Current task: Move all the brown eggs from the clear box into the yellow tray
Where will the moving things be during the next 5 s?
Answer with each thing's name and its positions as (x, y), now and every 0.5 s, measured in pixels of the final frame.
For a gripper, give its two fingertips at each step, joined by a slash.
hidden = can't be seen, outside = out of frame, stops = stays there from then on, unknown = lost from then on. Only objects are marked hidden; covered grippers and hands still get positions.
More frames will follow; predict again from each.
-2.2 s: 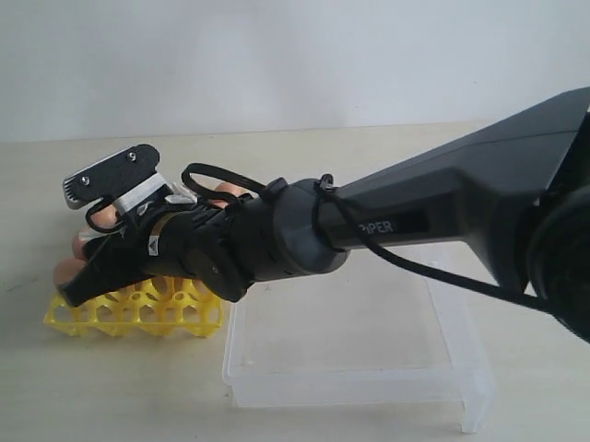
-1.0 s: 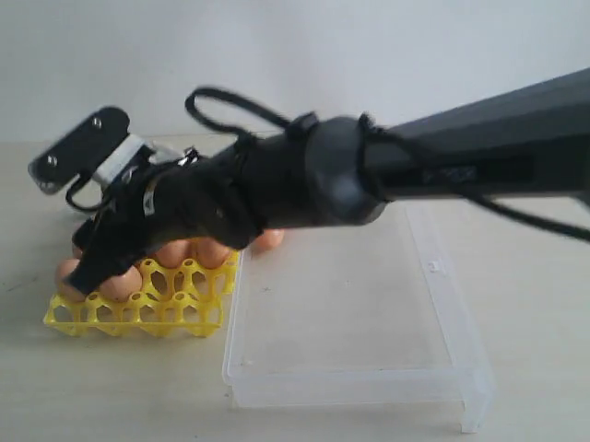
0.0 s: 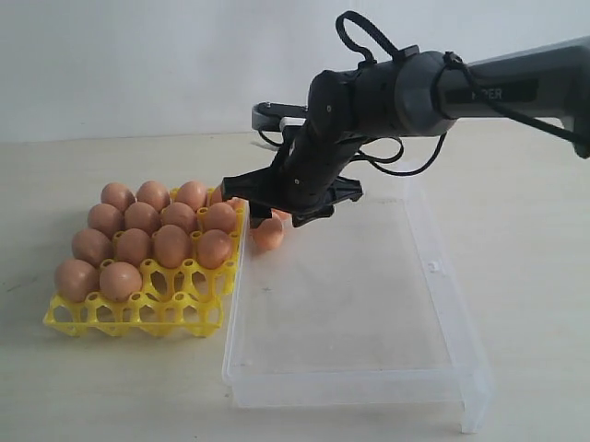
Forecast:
brown egg: (267, 230) (269, 231) (271, 231) hidden hidden hidden hidden (159, 280) stops
robot's right gripper: (253, 223)/(295, 223) (251, 228)/(290, 227) (251, 222)/(286, 216) (134, 214)/(173, 189) (109, 262)/(149, 234) (122, 270)/(160, 243) (131, 270)/(172, 241) (170, 226)/(207, 198) (284, 170)/(328, 171) (276, 220)/(284, 176) (269, 231)/(277, 188)

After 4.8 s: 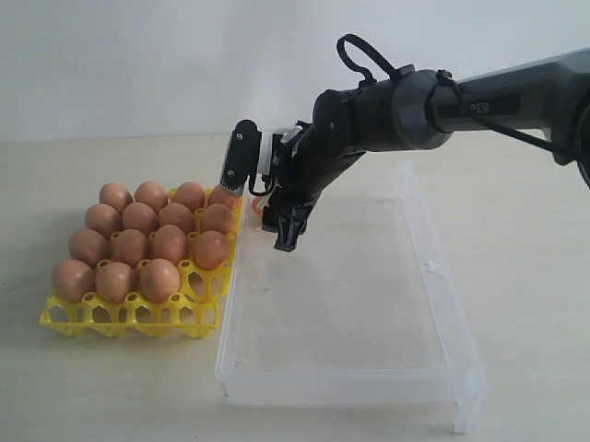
brown egg: (273, 204) (271, 204) (270, 205) (241, 204) (214, 225) (195, 255) (188, 252) hidden hidden hidden (203, 281)
robot's right gripper: (270, 229)/(278, 186) (267, 230)/(276, 188) (266, 226)/(274, 194) (248, 174)/(282, 155) (187, 244)/(222, 222) (178, 270)/(211, 250) (167, 265)/(200, 245) (168, 270)/(204, 248) (240, 179)/(276, 158) (436, 156)/(437, 155) outside

